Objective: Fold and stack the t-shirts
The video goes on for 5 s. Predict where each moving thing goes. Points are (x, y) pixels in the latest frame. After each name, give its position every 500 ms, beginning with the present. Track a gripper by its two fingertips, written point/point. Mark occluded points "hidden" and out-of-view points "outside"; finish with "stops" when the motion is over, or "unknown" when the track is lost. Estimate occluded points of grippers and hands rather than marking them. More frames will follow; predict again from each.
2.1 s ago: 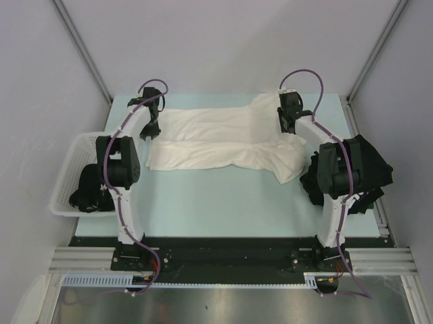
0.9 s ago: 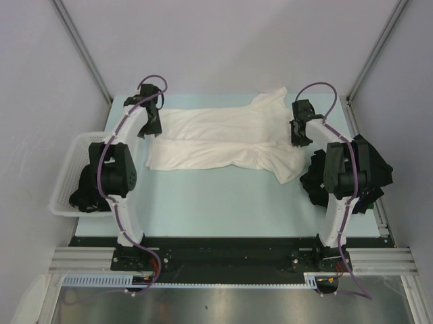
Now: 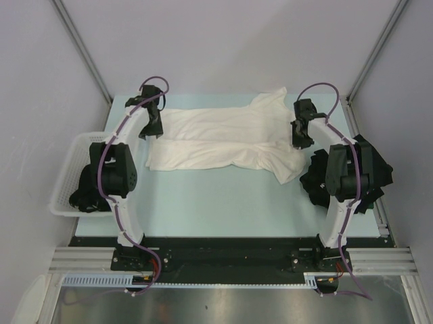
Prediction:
robot's right gripper: (298, 148)/(301, 148) (299, 144)/(303, 144) (288, 146)/(292, 146) (289, 146)/(294, 146) (288, 149)/(292, 149) (287, 148)/(287, 148) (287, 134)/(287, 134) (279, 135)/(282, 135) (269, 138)/(272, 137) (270, 137)/(275, 137) (274, 144)/(279, 143)

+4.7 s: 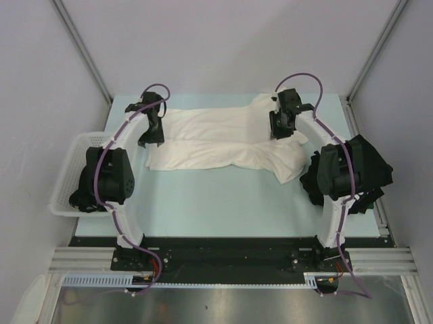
robot's right gripper: (271, 139)/(276, 138) (274, 144)/(279, 143) (274, 144)/(279, 144) (273, 141)/(273, 141) (272, 139)/(273, 139) (271, 139)/(276, 139) (272, 139)/(277, 138) (273, 139)/(273, 139) (273, 130)/(273, 130) (269, 118)/(269, 118) (272, 131)/(275, 131)

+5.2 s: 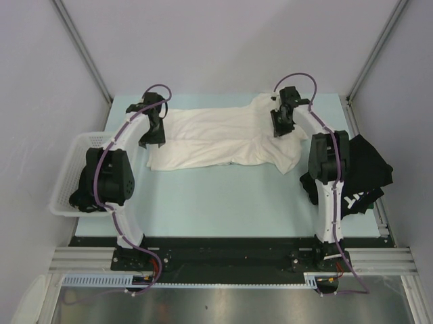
robot's right gripper: (276, 136)/(279, 135) (286, 136)/(291, 136) (285, 155)/(291, 155) (286, 162)/(292, 161) (290, 163)/(296, 162) (285, 165)/(291, 165) (285, 167)/(285, 167) (297, 159)/(297, 159) (302, 152)/(302, 152) (305, 143)/(305, 143) (306, 141)/(307, 141)

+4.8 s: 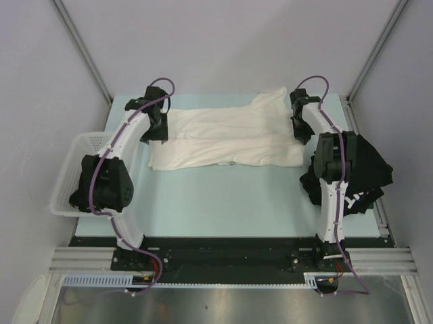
robot's left gripper: (150, 143)/(162, 142) (151, 141)/(163, 141) (160, 132)/(173, 130) (166, 140)/(180, 138) (166, 146)/(180, 144) (165, 145)/(180, 143) (166, 145)/(182, 143) (168, 143)/(183, 141) (171, 146)/(185, 144) (180, 149)/(180, 149) (172, 156)/(183, 154)
robot's right gripper: (306, 144)/(306, 144) (305, 139)/(310, 138) (295, 104)/(302, 104) (291, 103)/(300, 103) (287, 93)/(296, 94) (281, 97)/(289, 100) (279, 98)/(287, 101) (277, 103)/(282, 105) (280, 100)/(288, 102) (280, 116)/(280, 116) (275, 138)/(278, 138)

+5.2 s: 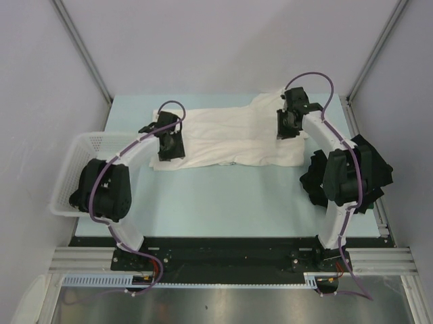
robot's left gripper: (171, 160)/(182, 157) (167, 157)/(181, 154) (163, 157)/(179, 154) (173, 155)/(173, 155) (179, 146)/(179, 146) (180, 152)/(180, 152) (181, 152)/(181, 152) (180, 156)/(180, 156) (169, 166)/(169, 166) (164, 171)/(164, 171) (164, 161)/(164, 161)
robot's right gripper: (278, 138)/(282, 138) (289, 146)/(295, 146) (288, 157)/(294, 157) (283, 150)/(283, 150) (285, 142)/(285, 142) (283, 144)/(283, 144) (283, 145)/(283, 145) (282, 150)/(282, 150) (287, 159)/(287, 159) (291, 165)/(291, 165) (294, 157)/(294, 157)

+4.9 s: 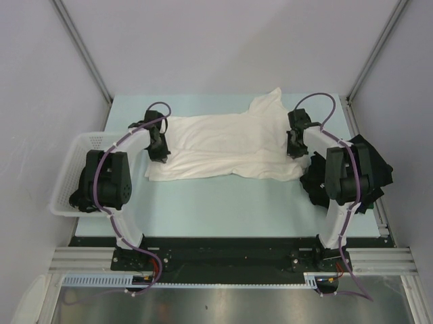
robot's left gripper: (164, 162)/(164, 162) (166, 162)/(167, 161) (164, 161)/(170, 160) (164, 159)/(170, 158) (164, 158)/(170, 157) (164, 157)/(170, 156) (164, 158)/(170, 156) (164, 158)/(170, 156) (165, 154)/(172, 152) (166, 157)/(173, 155) (174, 158)/(182, 157)
robot's right gripper: (294, 157)/(294, 157) (291, 150)/(295, 150) (280, 142)/(285, 142) (278, 148)/(283, 148) (277, 151)/(282, 150) (279, 149)/(279, 149) (283, 140)/(283, 140) (282, 142)/(284, 142) (285, 122)/(289, 121) (283, 107)/(290, 107) (283, 111)/(290, 111)

